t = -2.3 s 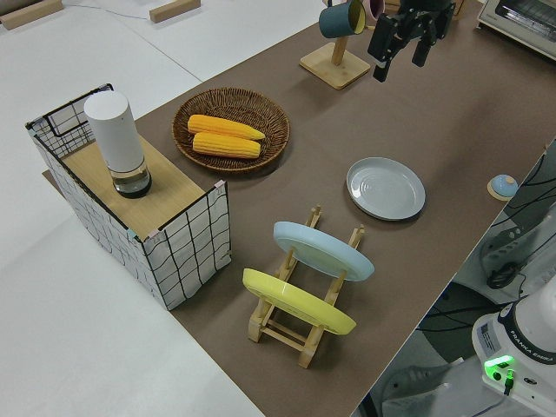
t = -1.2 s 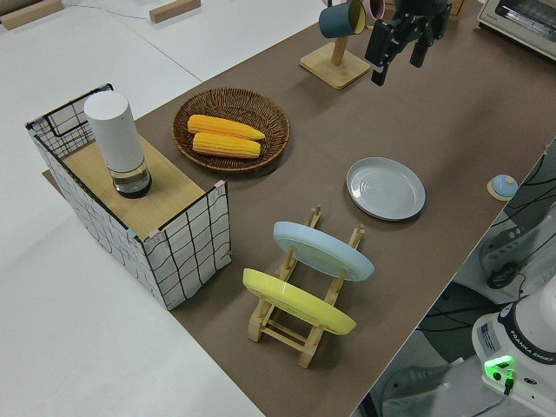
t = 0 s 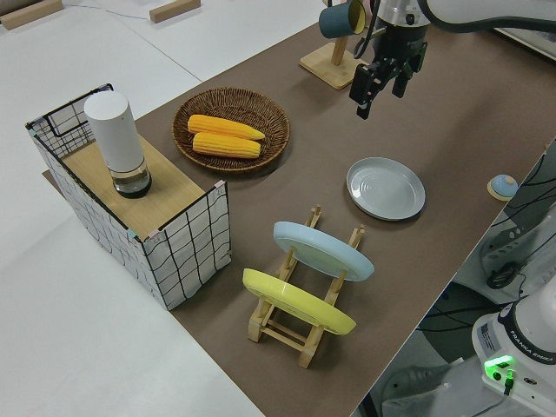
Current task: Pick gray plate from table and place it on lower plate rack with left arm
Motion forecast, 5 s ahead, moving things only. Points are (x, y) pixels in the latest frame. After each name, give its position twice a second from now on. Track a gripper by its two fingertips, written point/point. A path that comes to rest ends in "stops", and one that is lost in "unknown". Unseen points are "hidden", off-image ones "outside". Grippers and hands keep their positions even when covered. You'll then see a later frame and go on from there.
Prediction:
gray plate: (386, 189) (386, 189) (386, 189) (386, 189) (389, 189) (397, 190) (404, 191) (408, 185) (410, 174) (409, 166) (402, 168)
black robot gripper: (362, 116)/(397, 96) (367, 162)/(398, 141) (368, 193)/(397, 173) (366, 203)/(393, 183) (365, 210)/(388, 192) (368, 211)/(384, 198) (371, 212)/(380, 204) (373, 204)/(380, 198) (376, 190)/(383, 184) (376, 177)/(384, 171) (369, 169)/(377, 163)

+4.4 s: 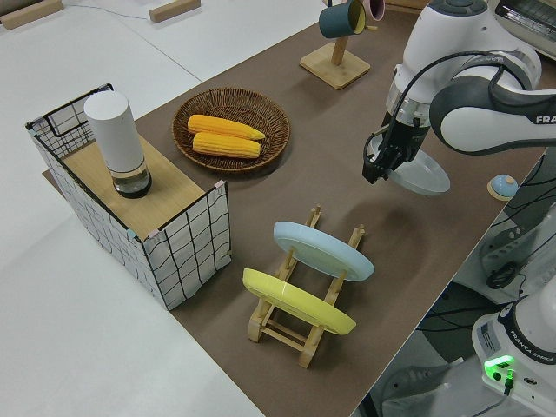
gray plate: (411, 166) (403, 168) (398, 167) (394, 165) (386, 172) (375, 183) (365, 192) (355, 200) (350, 206) (349, 210) (348, 214)
black robot gripper: (378, 178)/(385, 173) (371, 170)/(378, 165) (371, 165)/(379, 160) (375, 162)/(382, 156) (374, 167)/(380, 161) (367, 178)/(372, 171) (359, 186)/(364, 180) (351, 195)/(355, 189) (348, 199)/(354, 190) (352, 198)/(359, 186) (355, 197)/(365, 181)

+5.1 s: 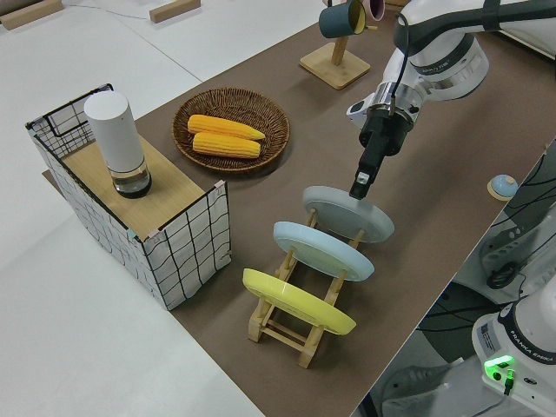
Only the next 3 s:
black robot gripper: (355, 197)/(366, 181) (377, 163)/(388, 145) (399, 129)/(410, 109) (417, 96)/(430, 76) (420, 70)/(442, 55) (422, 44)/(455, 34) (409, 33)/(454, 20)

